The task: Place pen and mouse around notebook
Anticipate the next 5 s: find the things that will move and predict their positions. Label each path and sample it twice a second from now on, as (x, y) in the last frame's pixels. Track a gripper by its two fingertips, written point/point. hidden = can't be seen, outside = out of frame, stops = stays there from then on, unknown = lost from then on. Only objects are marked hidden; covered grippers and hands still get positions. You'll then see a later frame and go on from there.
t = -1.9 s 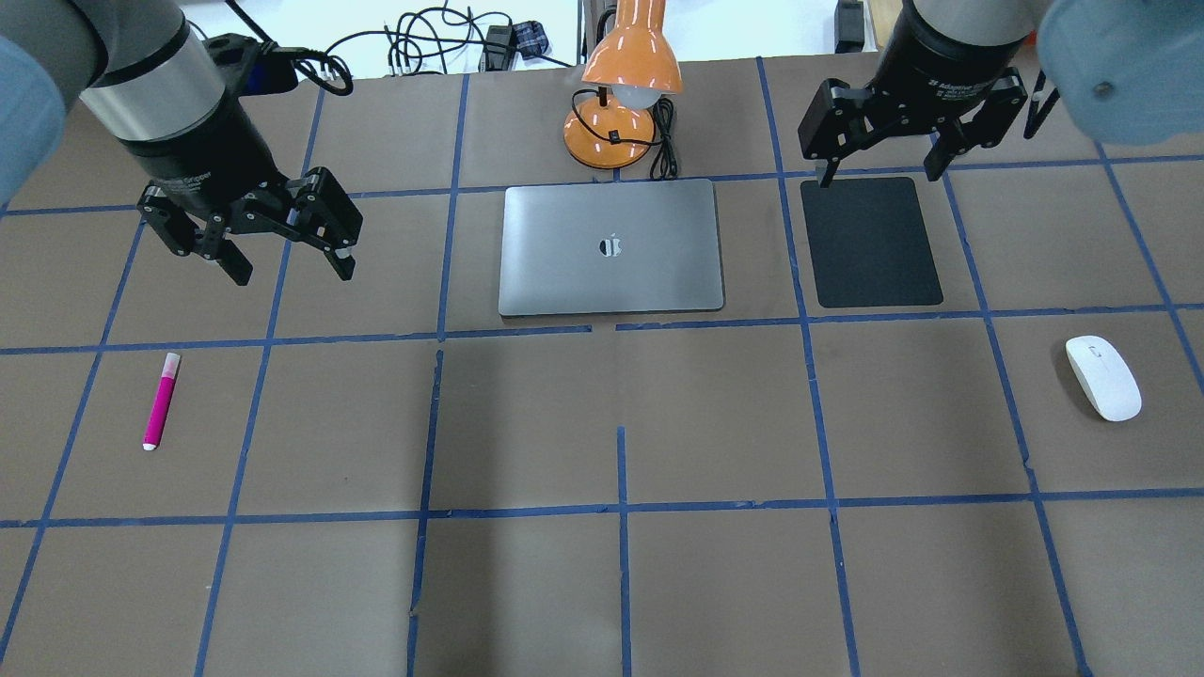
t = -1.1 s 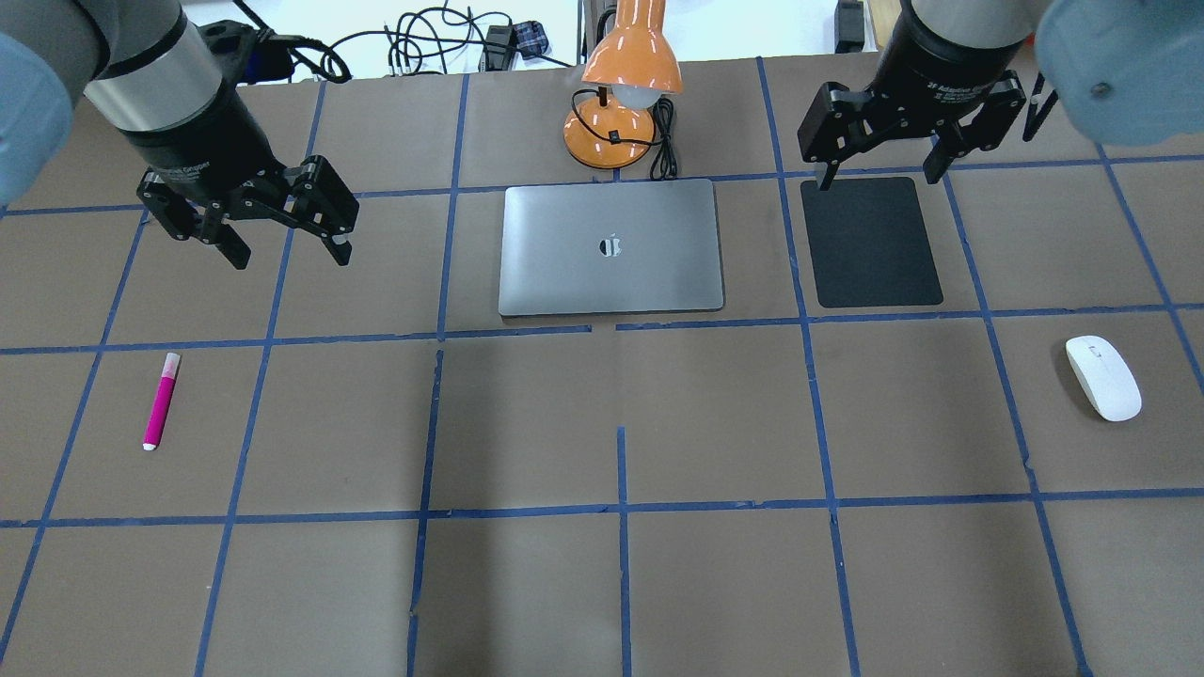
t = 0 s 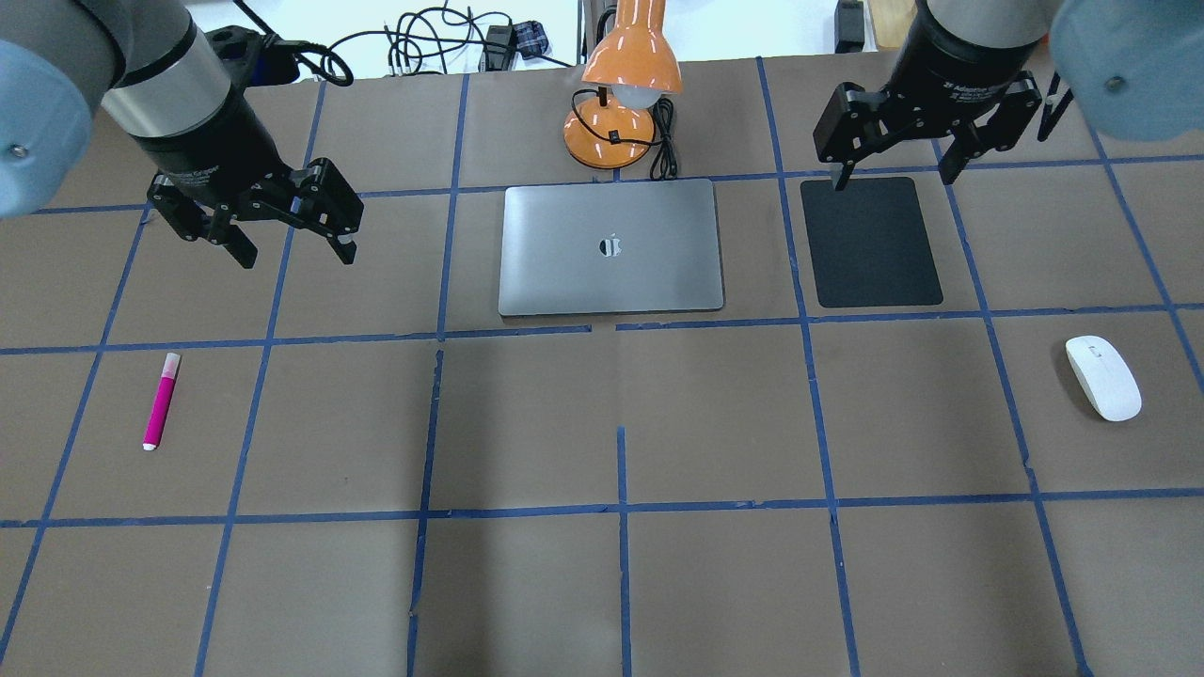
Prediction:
pink marker pen: (162, 401) (162, 401) (162, 401) (162, 401) (162, 401) (162, 401) (162, 401) (162, 401) (165, 401) (191, 351) (271, 330)
white computer mouse: (1102, 378) (1102, 378) (1102, 378) (1102, 378) (1102, 378) (1102, 378) (1102, 378) (1108, 374) (1110, 321) (986, 256) (939, 244)
robot's left gripper: (258, 262)/(349, 258) (247, 254)/(337, 249) (150, 263)/(235, 247) (73, 297)/(146, 290) (98, 370)/(161, 365) (131, 394)/(188, 388) (150, 397)/(185, 394) (153, 399)/(182, 396) (162, 398)/(172, 397) (180, 357)/(191, 355) (283, 301)/(294, 296)
robot's right gripper: (844, 184)/(943, 178) (982, 223)/(1070, 210) (1083, 265)/(1157, 243) (1096, 323)/(1161, 303) (1083, 370)/(1148, 353) (1080, 383)/(1145, 367) (1080, 390)/(1145, 377) (1088, 388)/(1134, 379) (1089, 332)/(1138, 322) (964, 263)/(1012, 255) (890, 220)/(934, 218)

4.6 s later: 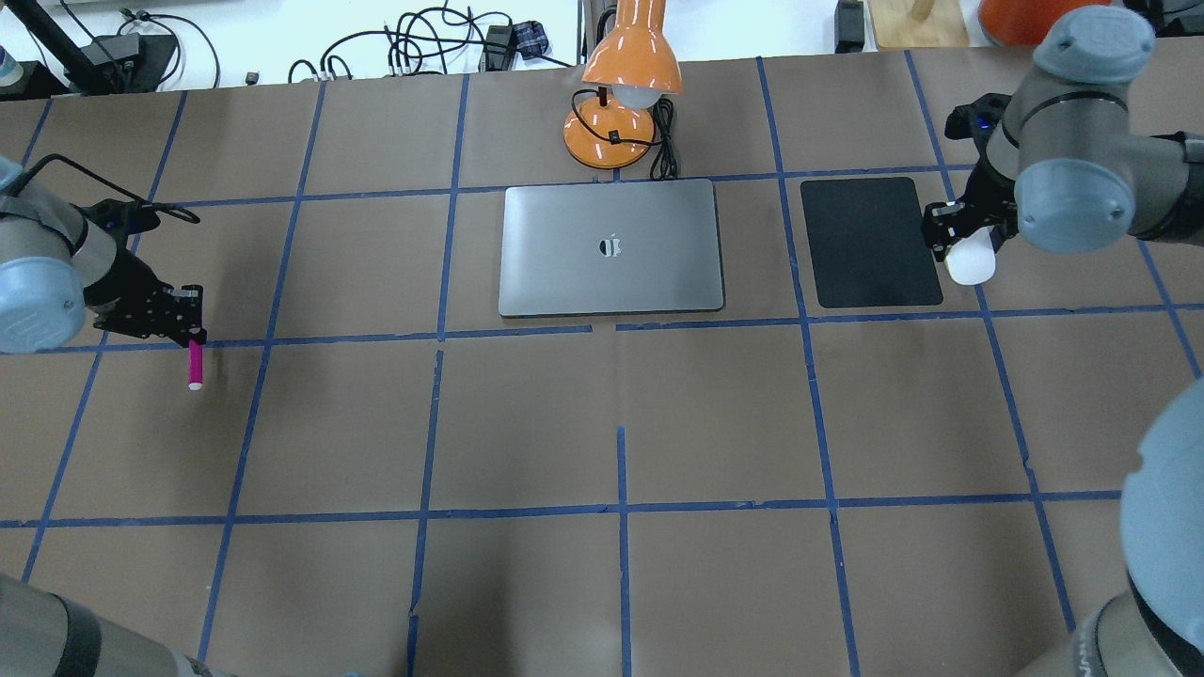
pink marker pen: (196, 342) (285, 328) (375, 314) (464, 302) (541, 322) (589, 345) (605, 360) (616, 371) stops
white computer mouse: (965, 246) (935, 244) (904, 241) (875, 239) (869, 248) stops
robot's left gripper: (190, 344)/(201, 342) (304, 297)/(314, 292) (423, 299)/(432, 291) (460, 306)/(469, 299) (536, 323)/(542, 313) (584, 351)/(588, 340) (607, 372)/(609, 361) (610, 377)/(613, 366) (606, 379)/(609, 368) (601, 391)/(611, 355) (533, 354)/(574, 303)
robot's right gripper: (945, 254)/(992, 247) (884, 220)/(927, 220) (856, 238)/(898, 239) (851, 248)/(894, 248) (848, 245)/(901, 245) (847, 203)/(914, 203) (828, 149)/(906, 143) (836, 138)/(932, 128) (830, 147)/(926, 138) stops

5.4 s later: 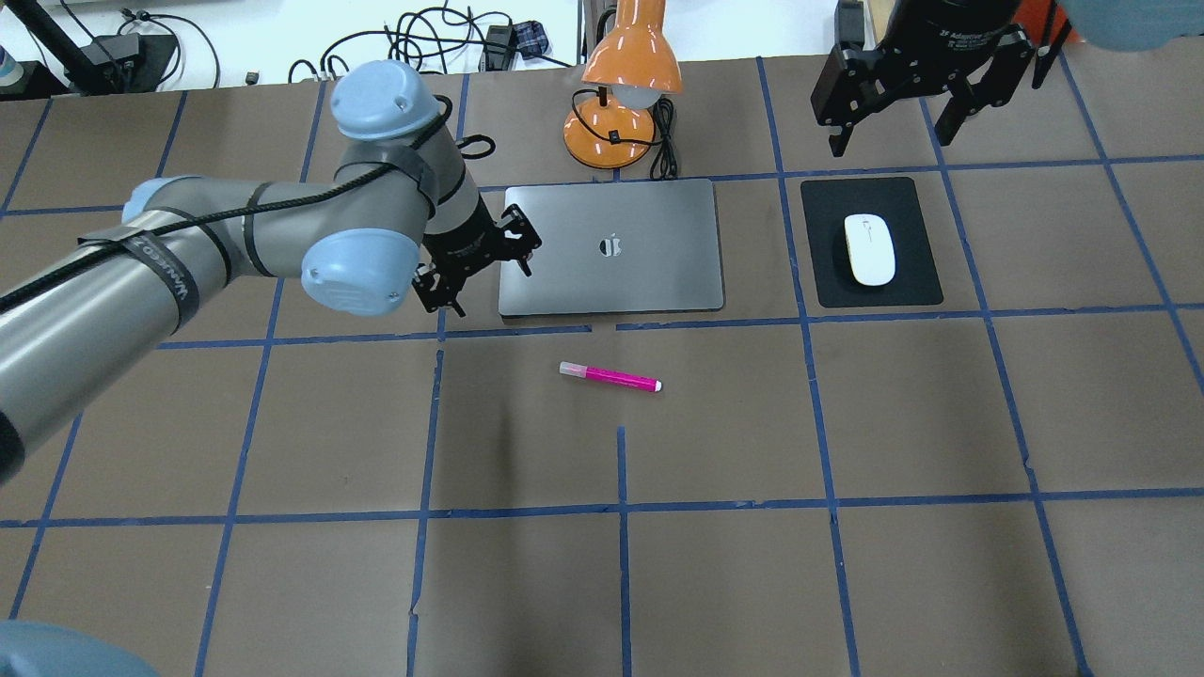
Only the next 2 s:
robot's left gripper: (463, 310)/(523, 273) (384, 253)/(456, 233) (317, 237)/(395, 222) (262, 252)/(349, 238) (266, 267)/(361, 258)

